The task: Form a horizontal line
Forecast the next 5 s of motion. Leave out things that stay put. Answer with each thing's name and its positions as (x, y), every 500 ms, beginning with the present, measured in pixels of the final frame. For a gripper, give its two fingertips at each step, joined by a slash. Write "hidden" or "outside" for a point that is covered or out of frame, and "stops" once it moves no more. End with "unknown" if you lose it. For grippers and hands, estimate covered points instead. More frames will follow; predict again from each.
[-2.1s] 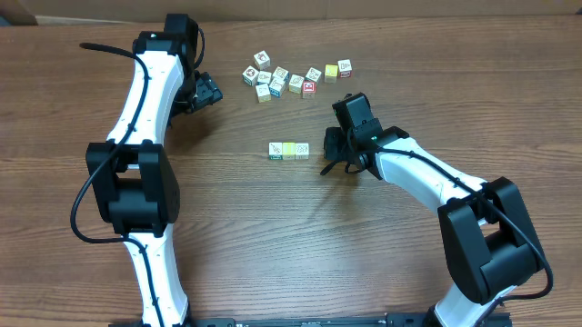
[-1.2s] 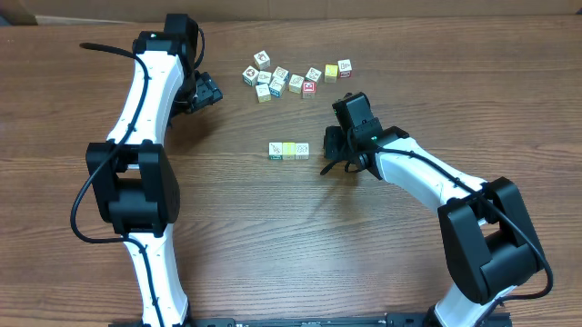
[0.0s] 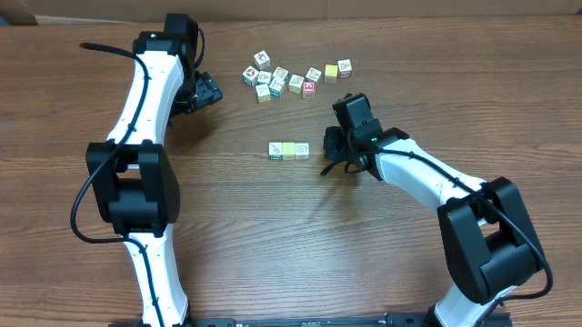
robot's right gripper: (330, 141)/(340, 141) (326, 141)/(343, 142) (329, 132)/(350, 134) (338, 130)/(354, 132) (346, 134)/(359, 135) (348, 136)/(361, 137) (347, 138)/(358, 139) (348, 139)/(357, 140) (350, 146)/(357, 146) (343, 147)/(349, 147) (341, 147)/(348, 147)

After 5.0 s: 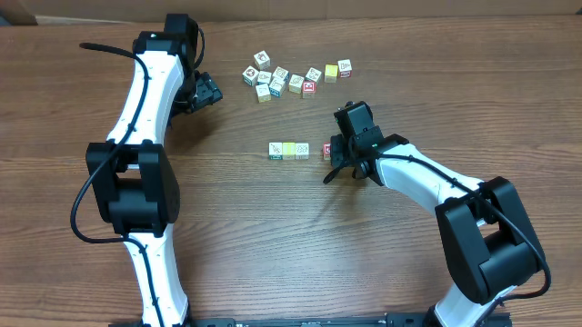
red-faced letter block: (329, 152) (326, 152) (322, 153) (321, 153) (321, 153) (320, 153) (318, 153) stops
robot's right gripper: (341, 147)/(348, 147) (338, 147)/(345, 146) (333, 147)/(340, 147) (333, 148)/(339, 147) (336, 149)/(343, 150) (334, 151)/(341, 152) (331, 152)/(338, 153) (328, 150)/(335, 151) (327, 149)/(335, 150) (326, 148)/(335, 149) (332, 148)/(335, 148)

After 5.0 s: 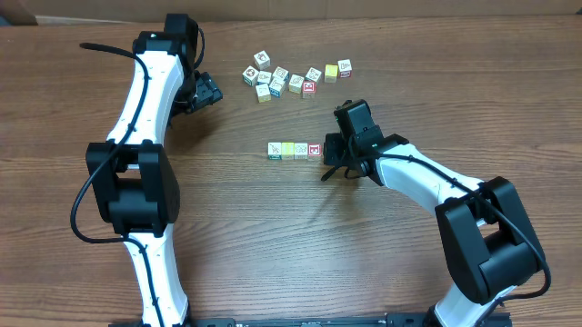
robot's right gripper: (332, 148)/(335, 148) (333, 163)/(333, 163) (317, 172)/(317, 172) (314, 168)/(315, 168) (315, 167)/(315, 167) (314, 167)/(315, 167) (313, 166)/(314, 166) stops

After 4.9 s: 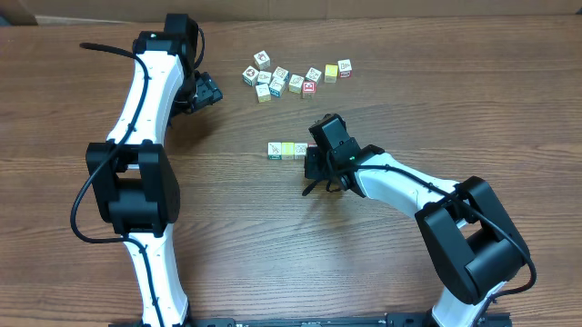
robot's right gripper: (315, 162)/(315, 162) (314, 161)/(314, 161) (317, 165)/(317, 165) (334, 144)/(334, 144) (330, 114)/(330, 114) (321, 112)/(321, 112) (313, 75)/(313, 75) (316, 104)/(316, 104) (314, 118)/(314, 118) (316, 126)/(317, 126) (310, 131)/(310, 131)

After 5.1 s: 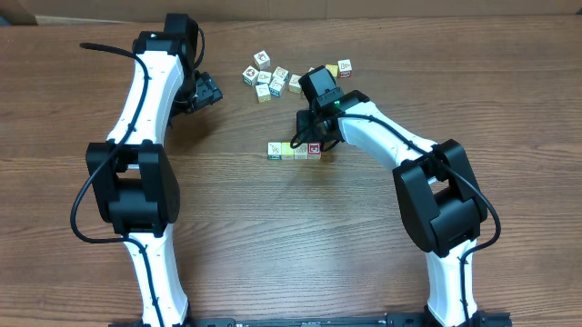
robot's right gripper: (311, 130)/(311, 130) (314, 130)/(314, 130) (314, 131)/(315, 131) (314, 131)/(314, 131) (314, 129)/(314, 129) (316, 133)/(316, 133) (316, 134)/(317, 134) (317, 136)/(317, 136) (316, 125)/(316, 125) (338, 133)/(338, 133) (332, 144)/(334, 144)

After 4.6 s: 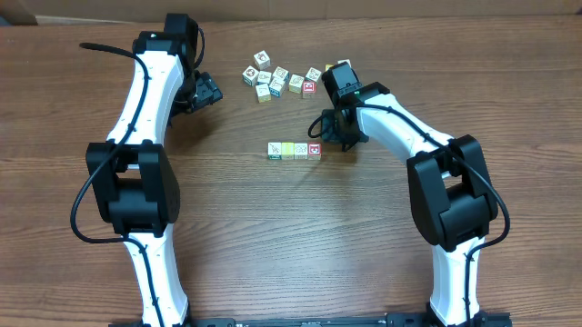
robot's right gripper: (336, 136)/(337, 136) (333, 145)/(333, 145) (330, 146)/(330, 146) (326, 146)/(326, 146) (325, 145)/(325, 145) (324, 144)/(324, 144) (338, 137)/(342, 137) (361, 124)/(400, 129) (389, 114)/(427, 124) stops

